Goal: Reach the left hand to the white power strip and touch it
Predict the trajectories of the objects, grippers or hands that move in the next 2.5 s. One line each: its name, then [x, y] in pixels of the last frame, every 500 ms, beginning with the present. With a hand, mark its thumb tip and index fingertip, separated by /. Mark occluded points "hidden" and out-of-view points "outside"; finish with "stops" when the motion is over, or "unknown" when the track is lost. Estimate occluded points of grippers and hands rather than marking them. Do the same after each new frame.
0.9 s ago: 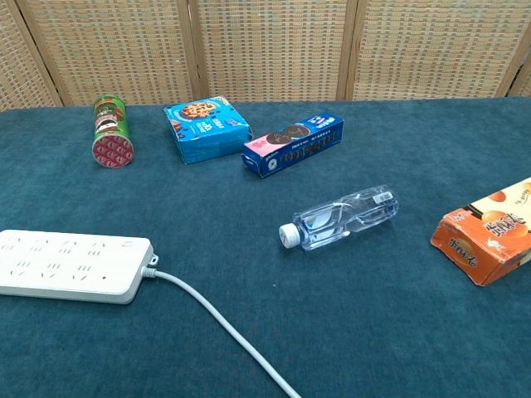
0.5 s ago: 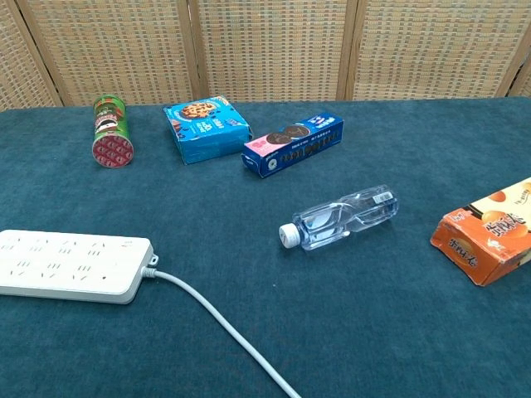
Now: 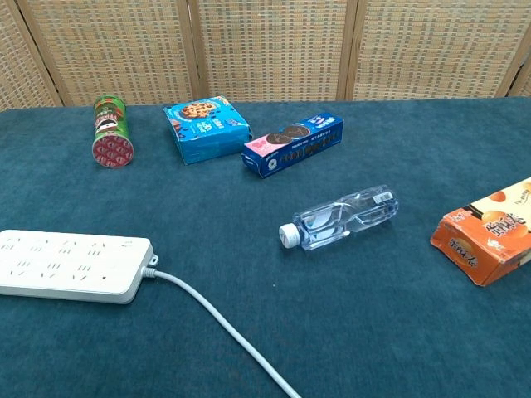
left robot hand: outside [10, 247]/[70, 240] [42, 259]/[95, 253] [60, 266]/[109, 260] [45, 240]/[100, 232] [27, 211]/[88, 201]

